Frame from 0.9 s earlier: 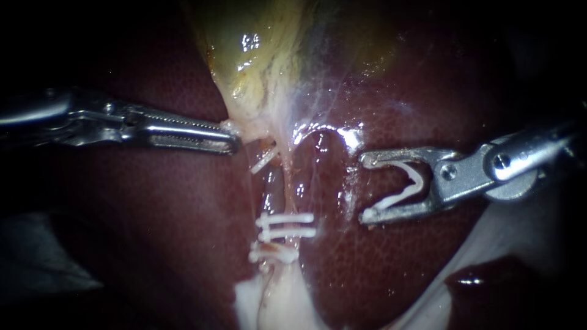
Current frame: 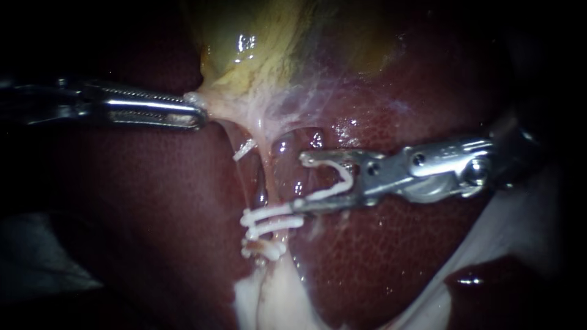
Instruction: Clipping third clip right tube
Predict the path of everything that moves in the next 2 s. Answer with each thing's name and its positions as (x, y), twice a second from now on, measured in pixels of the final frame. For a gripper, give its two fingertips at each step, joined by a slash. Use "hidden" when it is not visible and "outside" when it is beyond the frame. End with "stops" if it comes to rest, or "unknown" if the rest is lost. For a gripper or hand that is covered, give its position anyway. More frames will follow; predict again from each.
white surgical clip: (327, 181) (285, 173) (265, 182) (265, 182) (265, 176)
right gripper: (302, 159)/(293, 207) (267, 150)/(250, 196) (235, 165)/(229, 203) (231, 171)/(228, 194) (228, 172)/(227, 183)

